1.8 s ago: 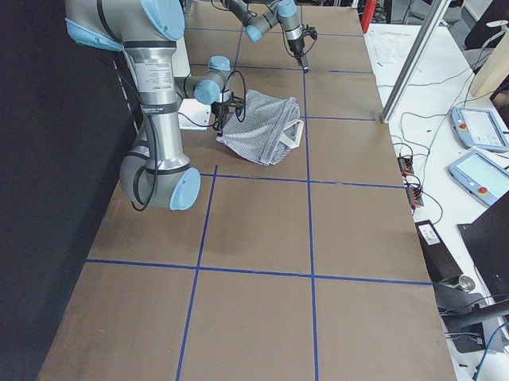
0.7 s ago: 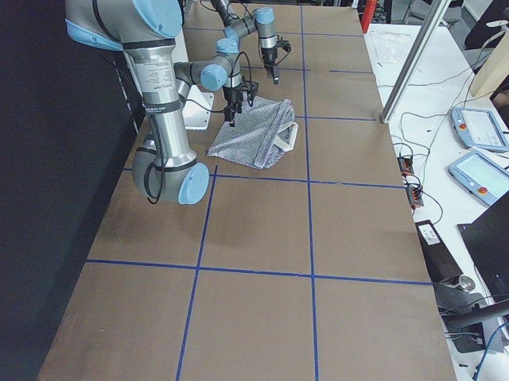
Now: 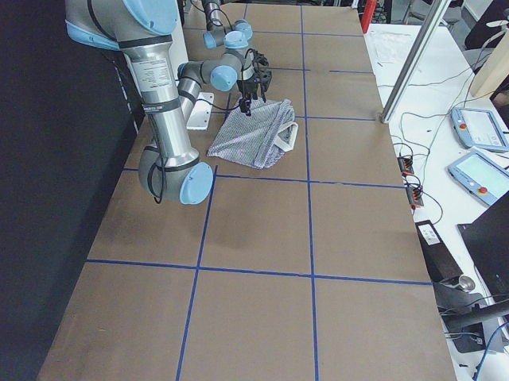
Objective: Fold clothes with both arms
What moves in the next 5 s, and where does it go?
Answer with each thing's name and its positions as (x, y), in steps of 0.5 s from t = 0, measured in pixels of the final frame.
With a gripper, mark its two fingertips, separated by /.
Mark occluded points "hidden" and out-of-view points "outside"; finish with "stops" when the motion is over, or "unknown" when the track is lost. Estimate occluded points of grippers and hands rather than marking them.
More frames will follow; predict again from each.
striped shirt with white collar: (256, 133) (256, 133) (256, 133) (256, 133) (256, 133) (257, 131) (259, 128) (269, 123) (279, 118) (287, 114) (291, 114)
robot's left gripper: (246, 90)/(253, 97) (243, 91)/(251, 98) (244, 91)/(250, 97) (243, 93)/(247, 98) (244, 96)/(244, 96) (246, 95)/(246, 95) (264, 88)/(264, 88) (291, 85)/(291, 85) (313, 89)/(313, 89) (327, 92)/(327, 92) (333, 94)/(333, 94)

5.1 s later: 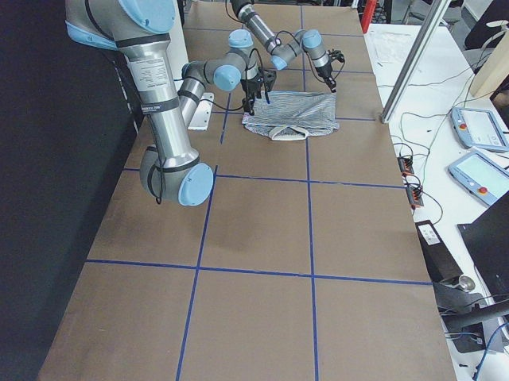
robot's left gripper: (334, 94)/(334, 94) (339, 83)/(342, 89) (331, 78)/(335, 86) (315, 67)/(319, 75) (307, 60)/(311, 68) (300, 56)/(303, 64) (294, 54)/(297, 61) stops
robot's right gripper: (259, 100)/(252, 115) (259, 100)/(252, 115) (256, 104)/(250, 119) (259, 107)/(254, 120) (261, 106)/(257, 118) (254, 107)/(252, 118) (251, 110)/(250, 120) (250, 113)/(251, 122) (251, 115)/(251, 125) (251, 118)/(252, 127) (252, 120)/(252, 128)

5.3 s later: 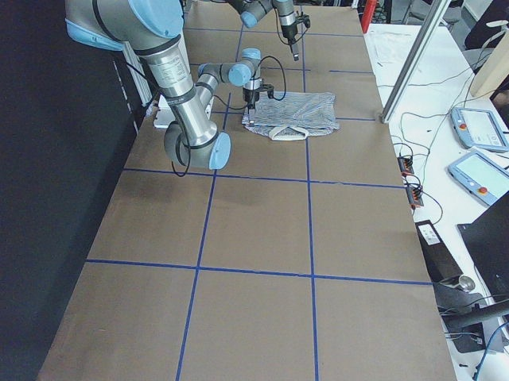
robot's right gripper: (251, 118)/(251, 127) (247, 115)/(248, 124) (247, 118)/(248, 127) (248, 119)/(250, 128) (250, 122)/(251, 131) (249, 125)/(250, 134) (250, 132)/(252, 141) (257, 123)/(259, 133) (271, 114)/(274, 125) (271, 117)/(275, 128) (268, 123)/(271, 133)

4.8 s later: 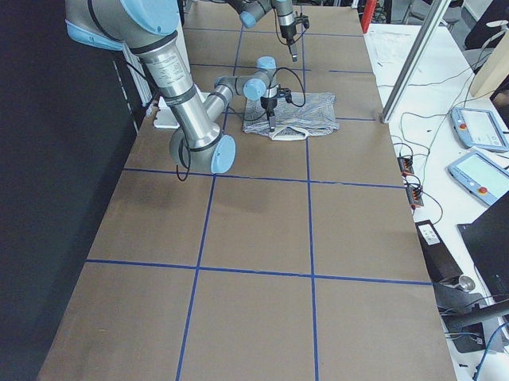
robot's right gripper: (269, 121)/(272, 132) (267, 124)/(270, 134) (268, 126)/(270, 136) (269, 129)/(272, 138) (271, 135)/(274, 145) (275, 138)/(278, 148) (282, 145)/(286, 155) (291, 133)/(295, 143) (301, 118)/(306, 128) (301, 118)/(306, 128) (296, 127)/(301, 136)

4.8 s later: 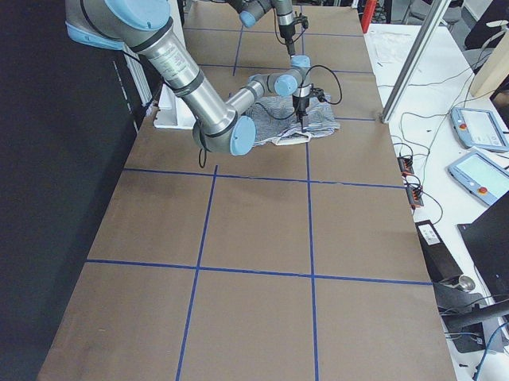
robot's right gripper: (299, 123)/(303, 132) (295, 130)/(299, 139) (297, 131)/(301, 140) (299, 132)/(303, 141) (301, 137)/(306, 147) (307, 141)/(313, 151) (311, 128)/(318, 138) (323, 125)/(330, 134) (328, 129)/(336, 139) stops

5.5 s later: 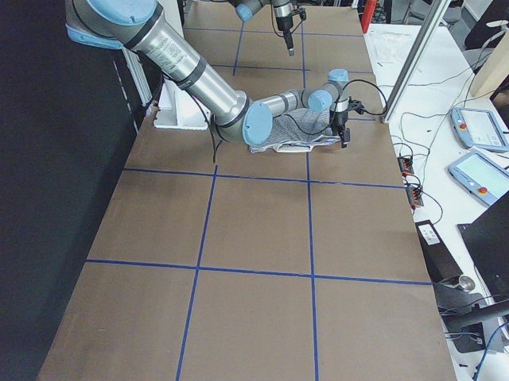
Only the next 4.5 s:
robot's left gripper: (290, 51)/(292, 57) (290, 51)/(292, 57) (279, 59)/(283, 64) (255, 79)/(263, 84) (260, 94)/(268, 100) (252, 100)/(260, 106) (250, 101)/(257, 108) (251, 102)/(257, 108) (254, 105)/(256, 107) (254, 104)/(254, 104)
robot's right gripper: (334, 138)/(343, 147) (344, 146)/(354, 156) (339, 128)/(346, 141) (316, 122)/(320, 138) (312, 118)/(312, 135) stops

